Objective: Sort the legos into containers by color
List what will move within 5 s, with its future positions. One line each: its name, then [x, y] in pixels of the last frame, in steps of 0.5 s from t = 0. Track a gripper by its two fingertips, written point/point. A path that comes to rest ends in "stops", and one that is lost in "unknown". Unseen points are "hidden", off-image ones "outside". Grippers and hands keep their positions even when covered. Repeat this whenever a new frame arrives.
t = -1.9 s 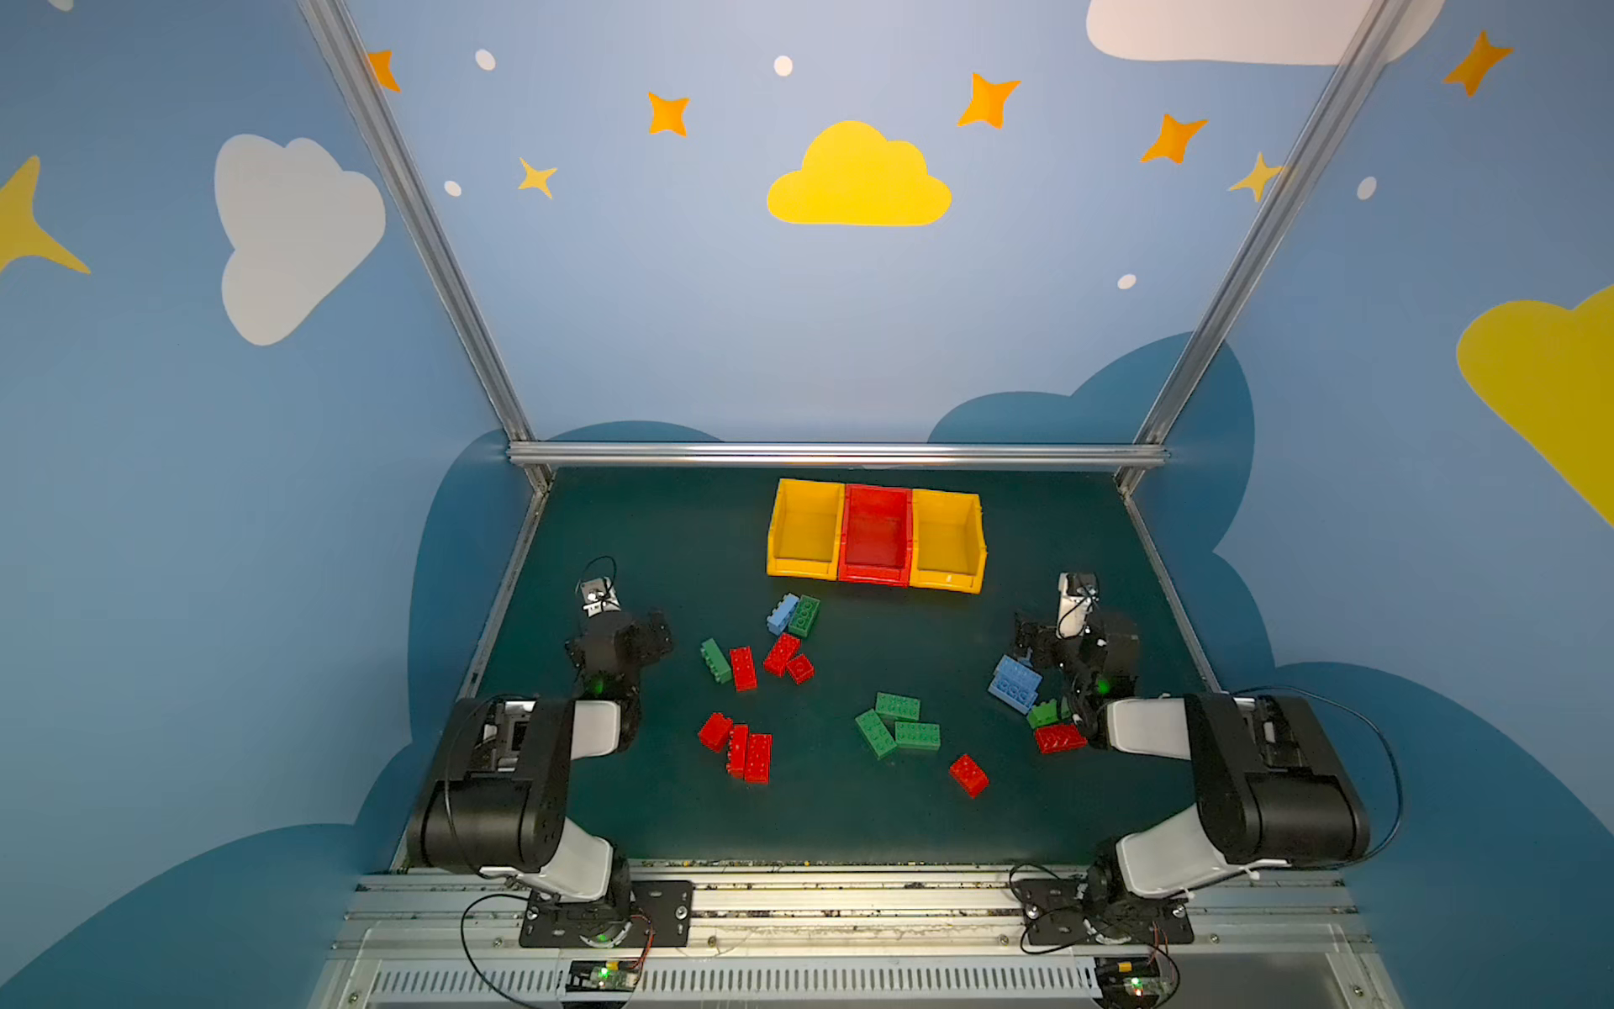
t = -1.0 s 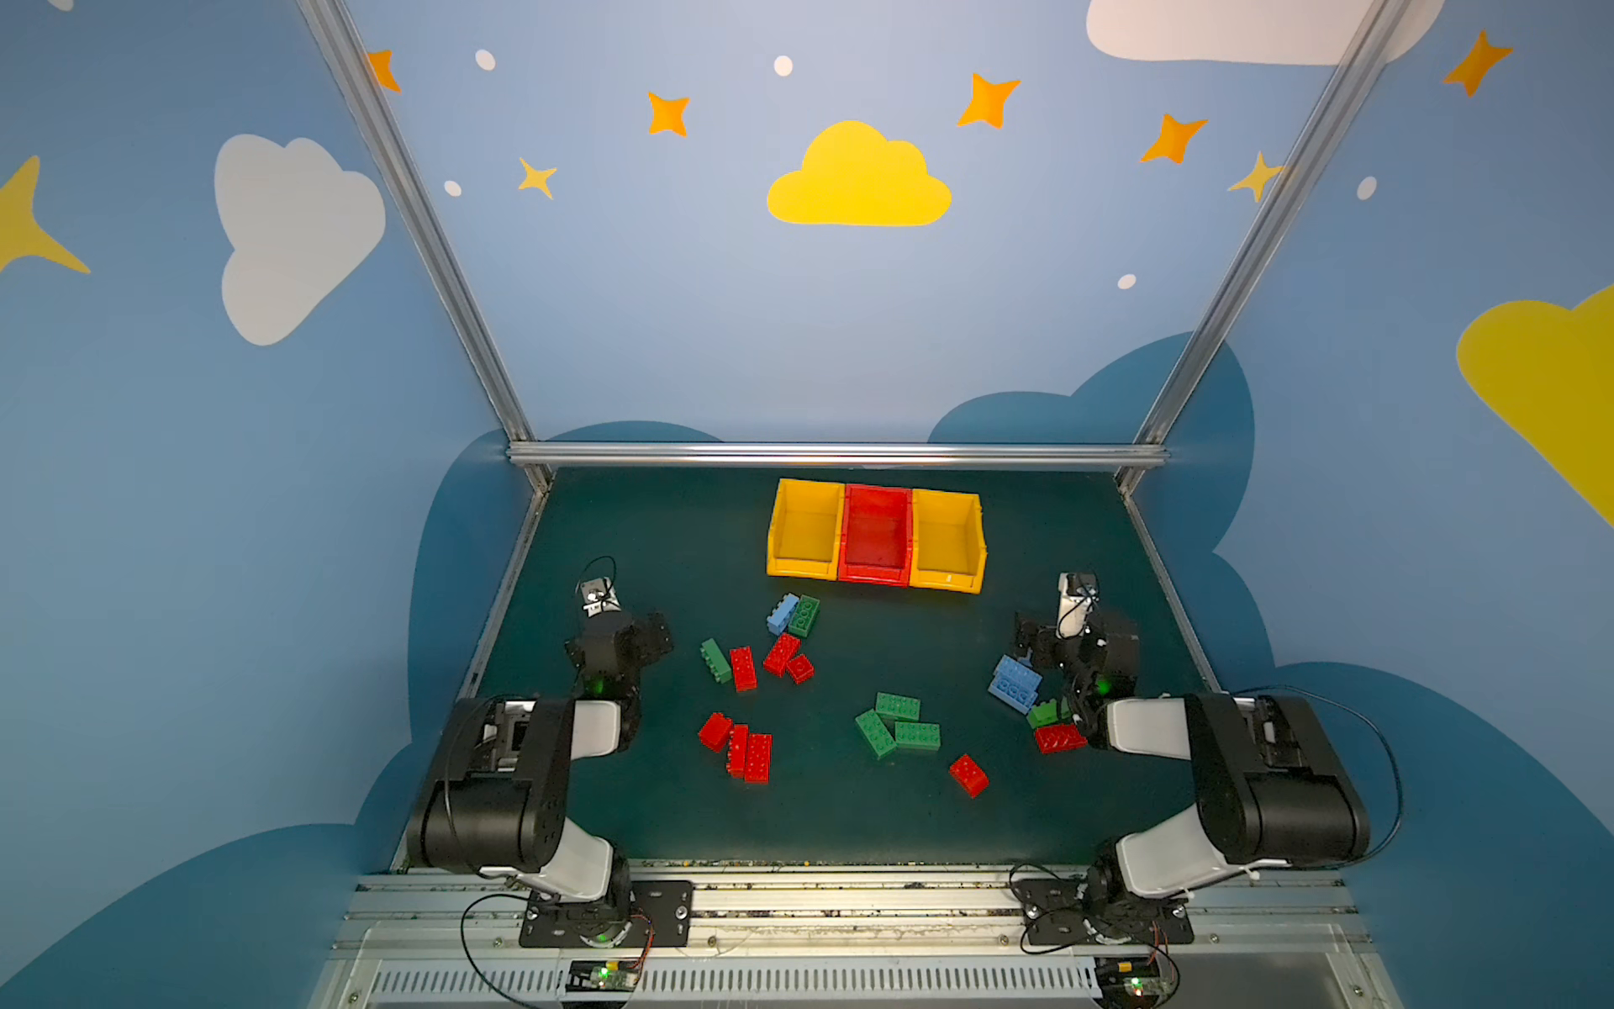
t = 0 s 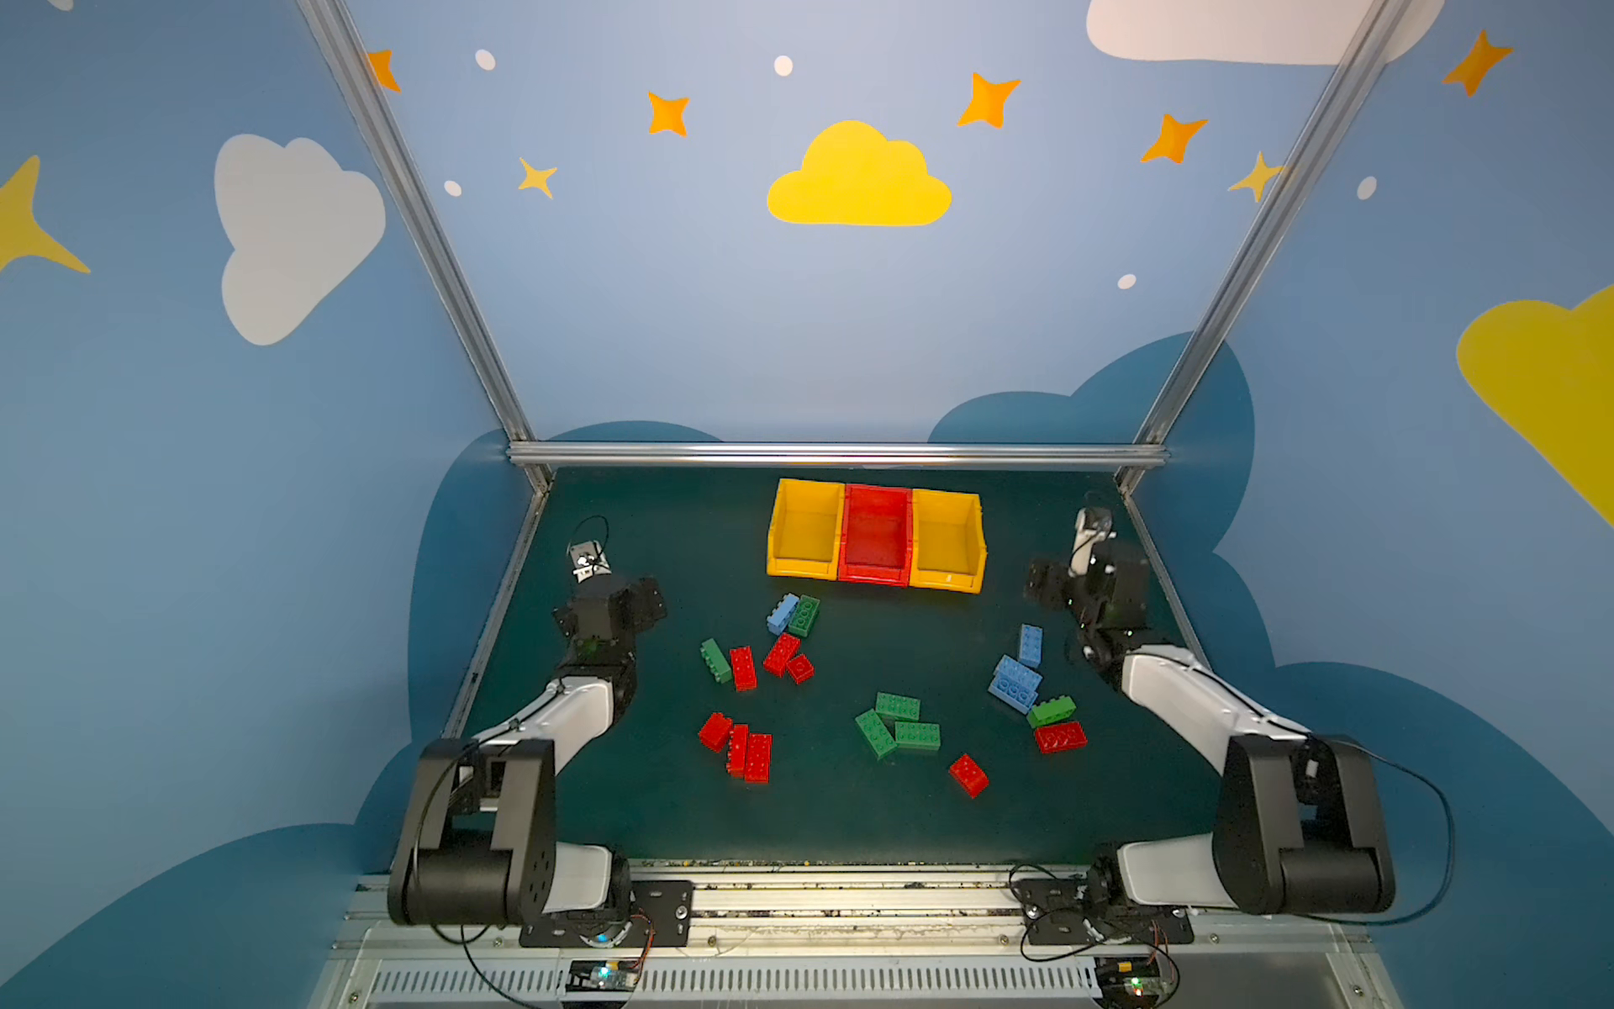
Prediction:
blue lego brick: [1029, 646] [1029, 646] [1029, 646] [1029, 646] [1029, 646] [949, 575] [890, 534] [863, 542] stops
left gripper: [560, 613]/[653, 585] [686, 628]/[759, 626] [746, 676]/[822, 679] [762, 666]/[837, 679] [759, 666]/[832, 681] [724, 663]/[813, 680] [698, 658]/[796, 672] [683, 661]/[782, 681] [709, 684]/[810, 699] [746, 699]/[837, 714] [745, 699]/[834, 714]
right gripper: [1029, 575]/[1067, 580] [986, 580]/[1024, 585] [1019, 636]/[1054, 643] [1016, 638]/[1052, 648] [1016, 636]/[1044, 643] [936, 566]/[964, 572] [877, 525]/[905, 530] [863, 525]/[898, 530] [963, 636]/[1001, 643] [996, 658]/[1037, 674] [998, 660]/[1037, 679]

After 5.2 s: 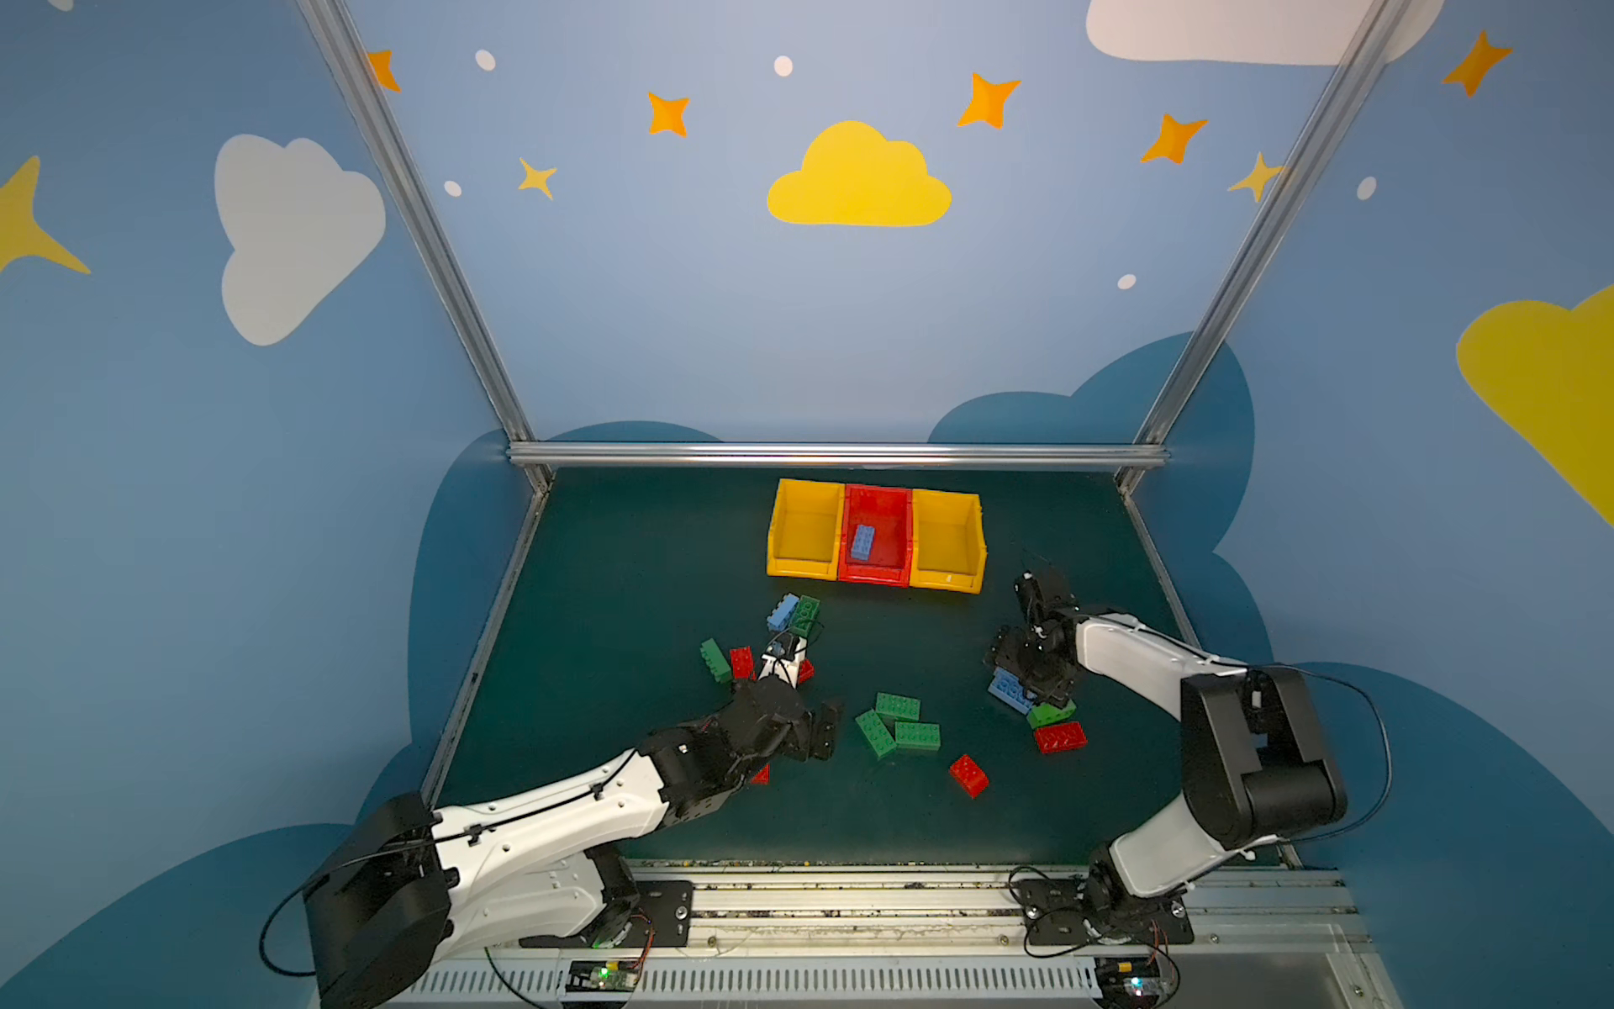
blue lego brick: [1019, 674] [1019, 674] hidden [878, 540] stops
left gripper: [744, 699]/[832, 714] [744, 699]/[832, 716] [737, 694]/[828, 710] [731, 684]/[822, 701] [716, 684]/[811, 699] [717, 699]/[815, 714] [742, 705]/[836, 721] [741, 708]/[835, 725] [727, 715]/[822, 730] [709, 719]/[811, 731] [701, 721]/[807, 726]
right gripper: [999, 661]/[1037, 681] [1004, 661]/[1032, 681] [935, 587]/[962, 599] [865, 532]/[893, 537] [856, 526]/[893, 531] [924, 601]/[961, 607] [958, 668]/[995, 674] [961, 671]/[999, 679] [982, 664]/[1020, 680] [974, 672]/[1015, 688] [978, 689]/[1009, 696]

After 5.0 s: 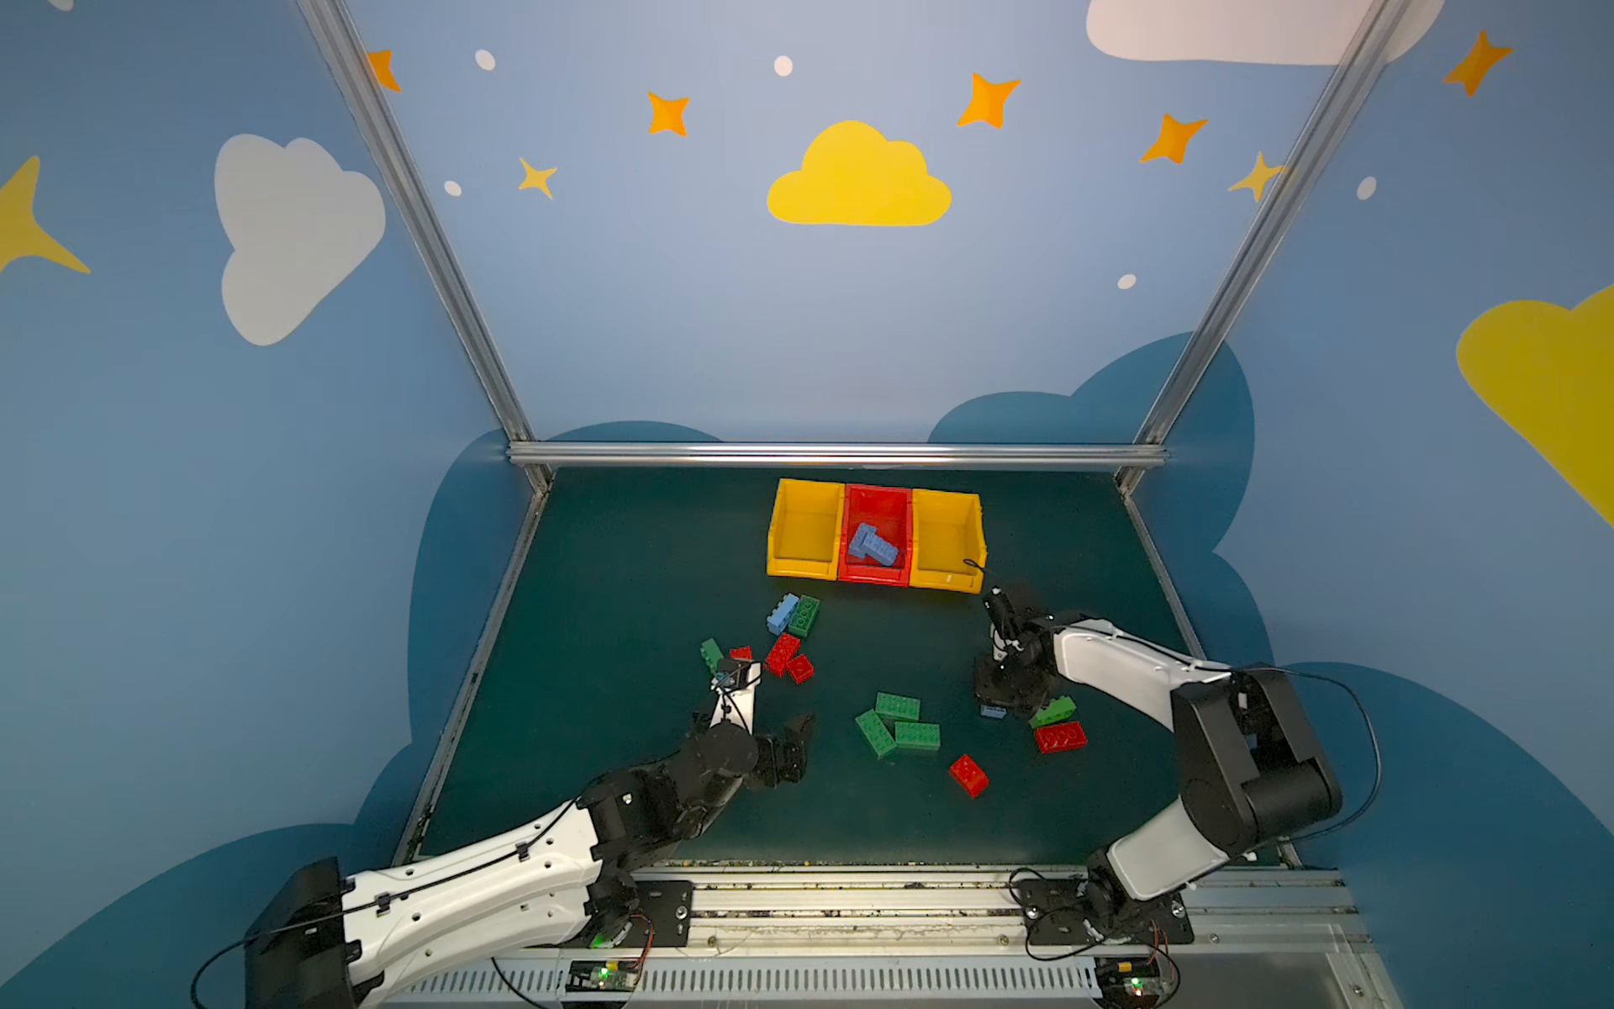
blue lego brick: [994, 699] [966, 623] [900, 527] [880, 521] stops
left gripper: [701, 721]/[807, 726] [694, 711]/[797, 711] [726, 641]/[797, 653] [736, 628]/[787, 637] [753, 625]/[793, 625] [763, 620]/[799, 622] [763, 618]/[798, 622] [765, 618]/[801, 623] [768, 617]/[800, 623] [769, 615]/[797, 623] [782, 604]/[810, 611]
right gripper: [978, 689]/[1009, 696] [951, 613]/[981, 621] [888, 520]/[915, 527] [867, 524]/[905, 532] [884, 580]/[924, 585] [924, 626]/[961, 631] stops

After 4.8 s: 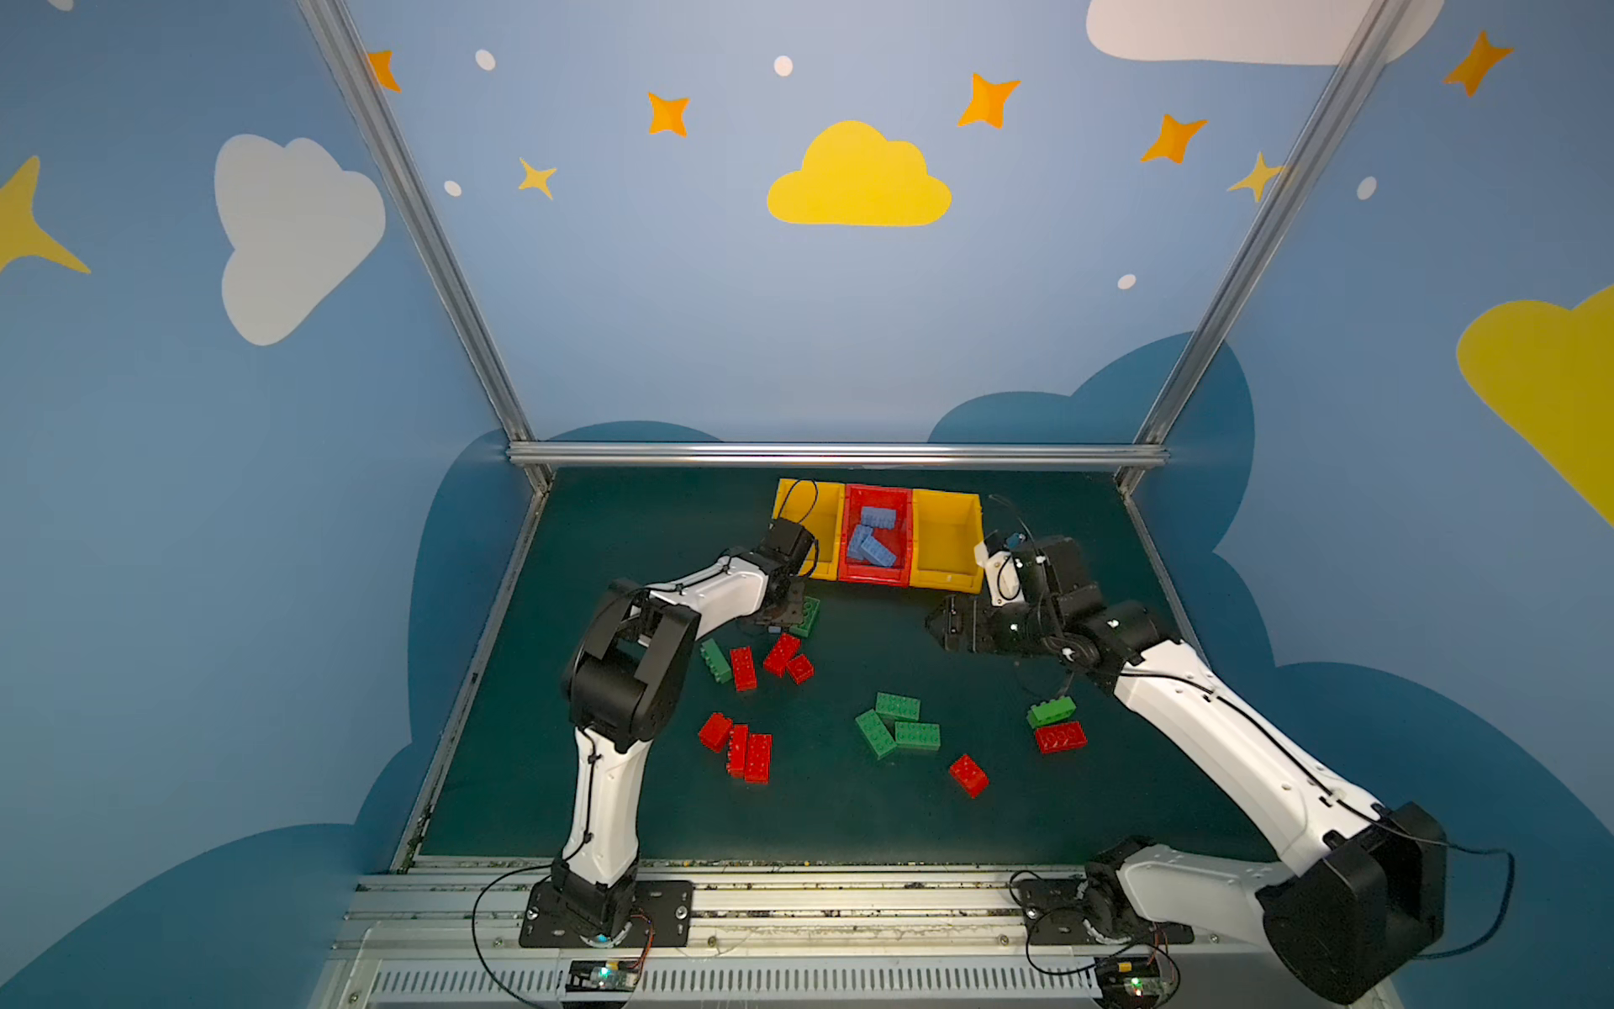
blue lego brick: [782, 613] [820, 582] [857, 551] [883, 539] stops
bright green lego brick: [1052, 711] [1052, 711] [1052, 711] [1052, 711] [1052, 711] [1052, 711] [1052, 711] [1041, 707] [1019, 658] [975, 563] [928, 534]
left gripper: [769, 615]/[797, 623] [807, 582]/[835, 587] [845, 548]/[873, 551] [870, 532]/[906, 535] [840, 582]/[885, 585] [795, 641]/[840, 646] [784, 653]/[830, 658] [771, 658]/[816, 665] [760, 663]/[805, 669] [748, 666]/[796, 668] [729, 664]/[777, 664]
right gripper: [928, 621]/[966, 628] [940, 626]/[977, 634] [952, 630]/[988, 640] [970, 635]/[1004, 646] [1001, 651]/[1034, 664] [1021, 672]/[1057, 691] [1021, 686]/[1064, 714] [1024, 693]/[1055, 712] [1007, 644]/[1035, 661] [966, 548]/[994, 563] [927, 516]/[965, 533]

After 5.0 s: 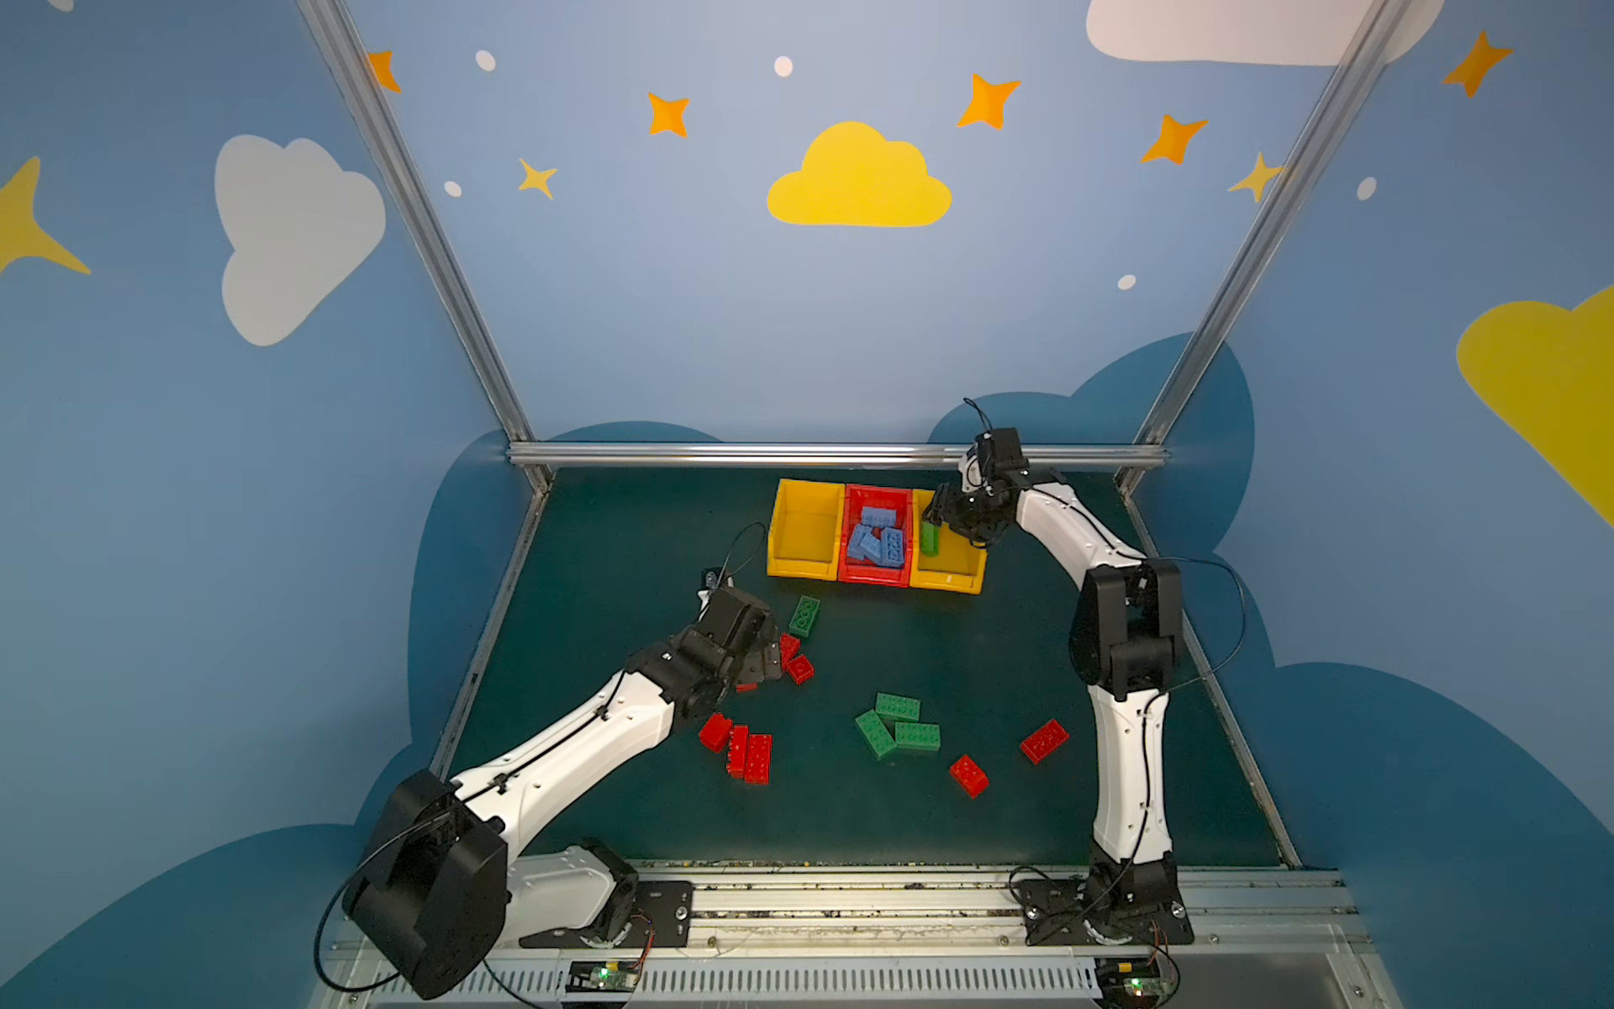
green lego brick: hidden hidden [714, 661] [713, 662] [711, 668] hidden hidden [948, 540] [954, 550] stops
left gripper: [731, 663]/[779, 663] [704, 674]/[746, 668] [696, 668]/[738, 659] [696, 666]/[732, 665] [718, 653]/[746, 658] [830, 578]/[856, 583] [899, 537]/[924, 541] [925, 527]/[957, 530] [913, 529]/[953, 532] [771, 600]/[816, 601] [716, 640]/[761, 641]
right gripper: [928, 515]/[966, 532] [918, 532]/[956, 542] [895, 615]/[933, 623] [887, 625]/[925, 632] [900, 622]/[937, 630] [936, 630]/[970, 641] [973, 636]/[1005, 651] [1000, 638]/[1030, 656] [1001, 634]/[1032, 652] [924, 627]/[961, 635] [873, 623]/[911, 629]

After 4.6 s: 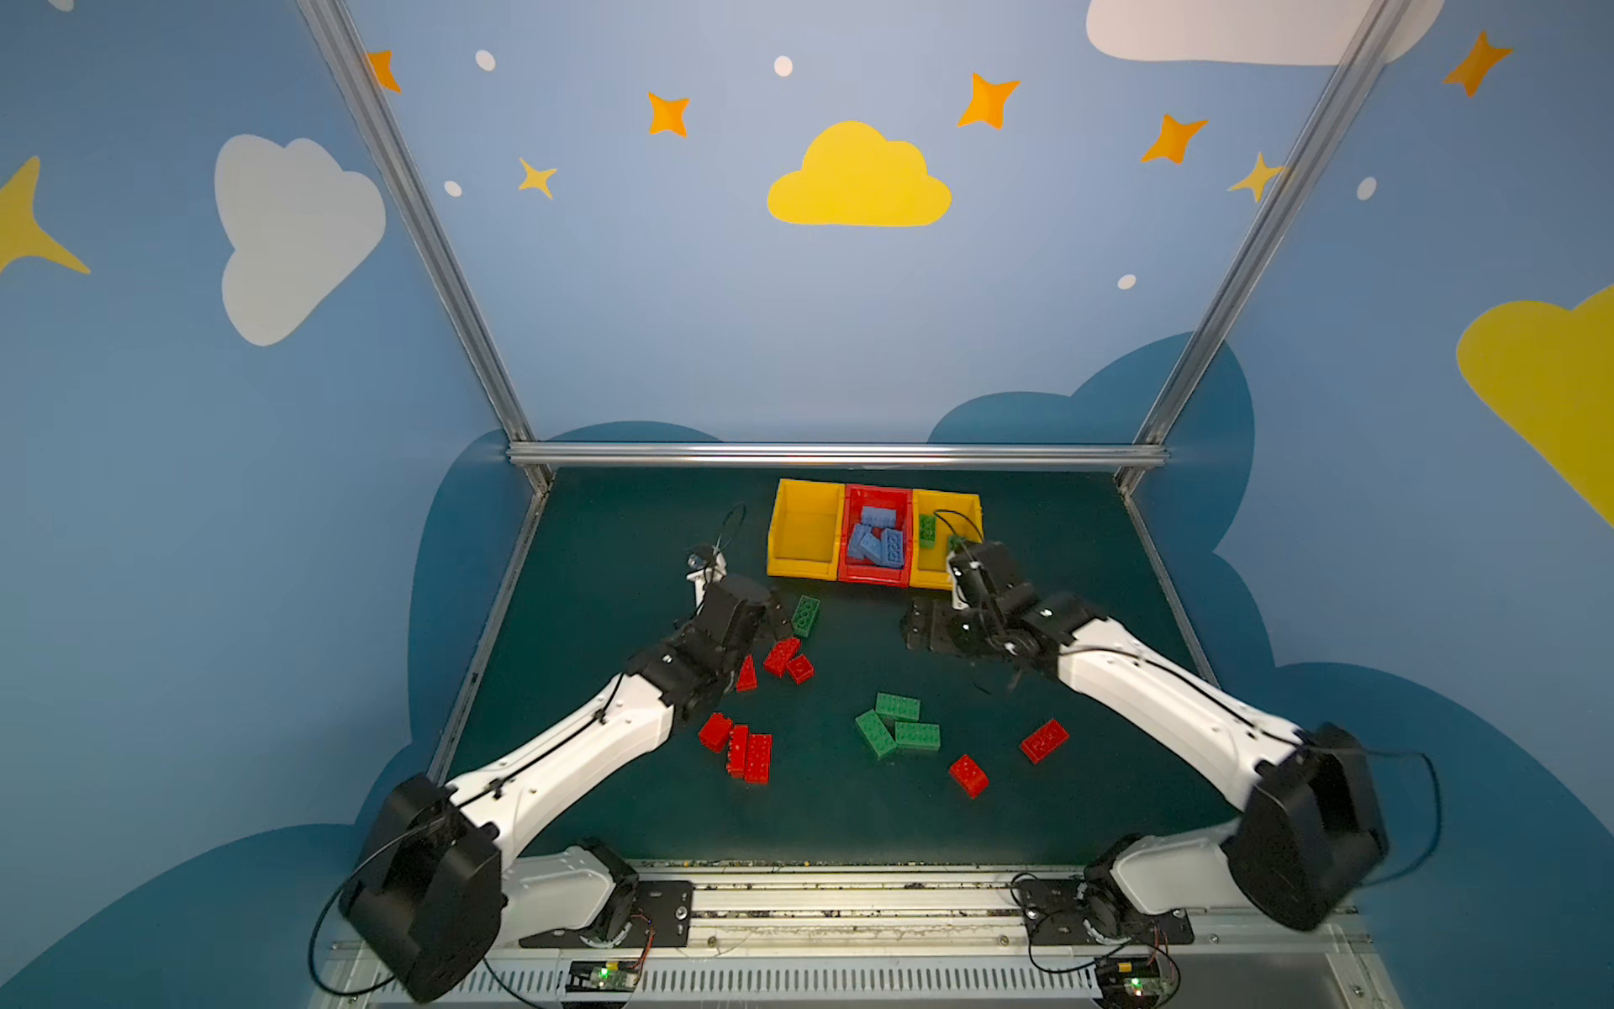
green lego brick: [804, 615] [806, 615] [808, 615] [810, 616] [813, 617] [815, 618] [817, 620] hidden [943, 547] stops
left gripper: [736, 618]/[782, 618] [711, 645]/[756, 647] [686, 672]/[730, 676] [666, 694]/[708, 699] [666, 694]/[707, 699] [663, 691]/[704, 694] [663, 691]/[704, 694] [710, 669]/[752, 678] [788, 639]/[829, 649] [798, 649]/[838, 659] [762, 686]/[802, 697]
right gripper: [905, 626]/[943, 631] [865, 622]/[904, 629] [824, 618]/[864, 627] [792, 614]/[833, 624] [796, 606]/[838, 615] [797, 610]/[837, 618] [803, 613]/[833, 618] [883, 560]/[911, 566] [921, 537]/[953, 546] [925, 543]/[963, 553] [908, 605]/[947, 611]

